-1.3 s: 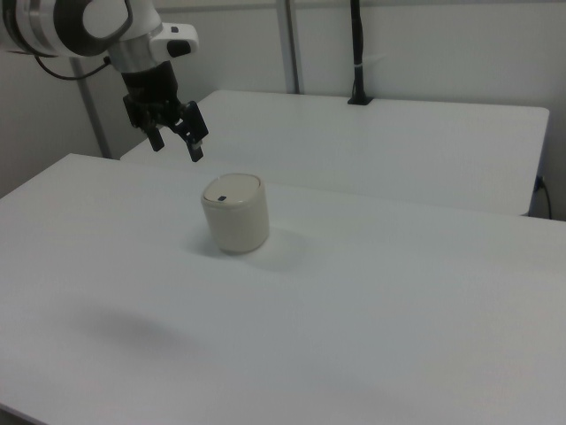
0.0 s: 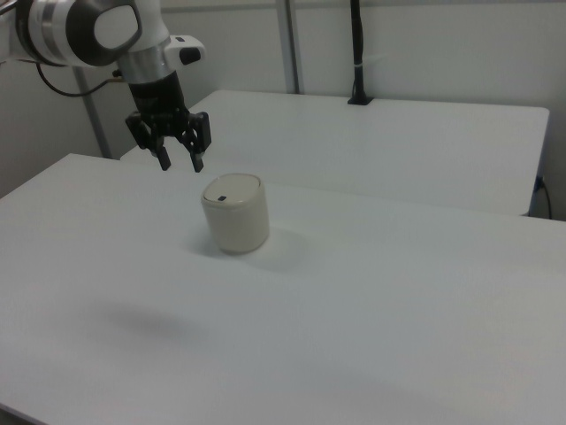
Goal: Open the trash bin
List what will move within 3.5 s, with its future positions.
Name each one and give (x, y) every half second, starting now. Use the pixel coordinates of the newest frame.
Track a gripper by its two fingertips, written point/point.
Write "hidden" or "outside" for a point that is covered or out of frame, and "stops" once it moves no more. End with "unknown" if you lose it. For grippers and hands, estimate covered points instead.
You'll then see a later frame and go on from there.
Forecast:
gripper: (201, 168)/(169, 167) (207, 167)/(206, 167) (230, 176)/(229, 176) (229, 191)/(228, 191) (229, 196)/(229, 196) (224, 187)/(223, 187) (209, 170)/(186, 161) (188, 165)/(157, 153)

